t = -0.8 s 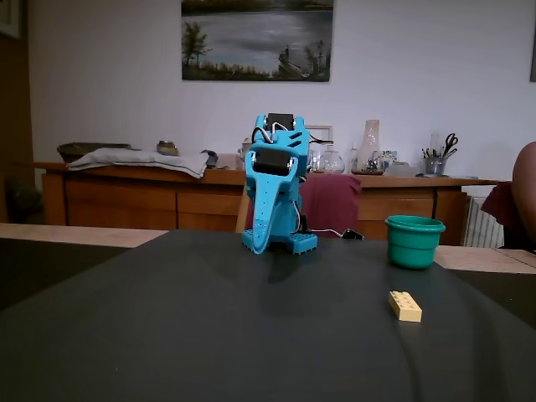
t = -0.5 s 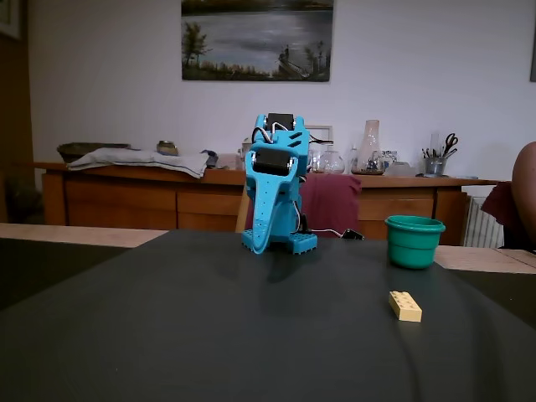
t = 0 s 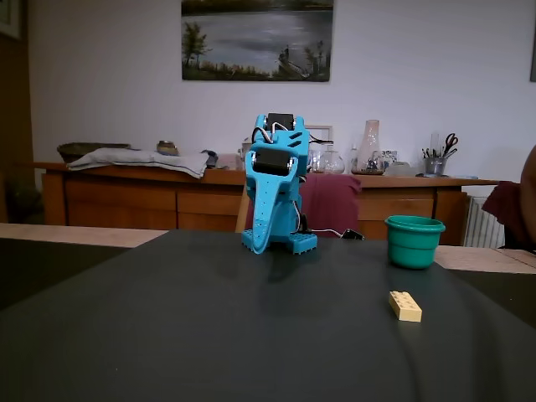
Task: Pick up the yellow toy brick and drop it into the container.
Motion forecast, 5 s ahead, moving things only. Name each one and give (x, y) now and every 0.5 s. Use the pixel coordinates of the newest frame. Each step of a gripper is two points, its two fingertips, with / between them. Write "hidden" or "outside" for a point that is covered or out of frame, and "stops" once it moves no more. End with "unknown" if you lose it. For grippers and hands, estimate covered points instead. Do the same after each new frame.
yellow toy brick: (405, 307) (405, 307) (405, 307) (405, 307) (405, 307) (405, 307) (405, 307) (405, 307) (405, 307) (382, 300) (374, 297)
gripper: (260, 250)/(260, 250) (260, 250)/(260, 250) (283, 234)/(283, 234) (325, 206)/(325, 206) (399, 221)/(399, 221) (408, 275)/(408, 275) (396, 284)/(423, 284) (392, 286)/(435, 286) (362, 308)/(403, 313) (371, 315)/(387, 317) (369, 313)/(379, 314)

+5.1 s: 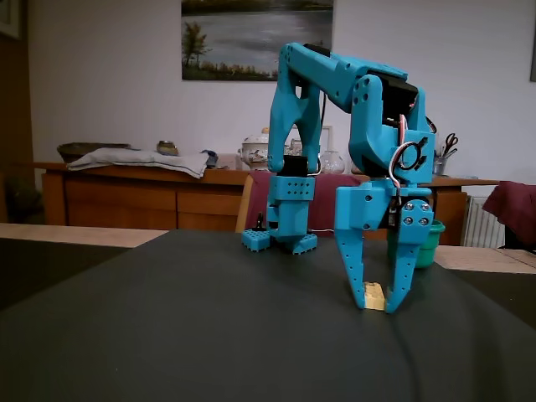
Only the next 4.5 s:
yellow toy brick: (374, 296) (389, 259) (404, 221) (419, 183) (417, 194) hidden hidden hidden hidden hidden
gripper: (367, 311)/(377, 312) (422, 219)/(431, 219) (424, 172)/(431, 170) (414, 188)/(421, 187) (412, 204)/(419, 203) (412, 204)/(423, 203) (428, 182)/(429, 182) (336, 25)/(336, 25) (287, 101)/(287, 101) (248, 208)/(248, 208)

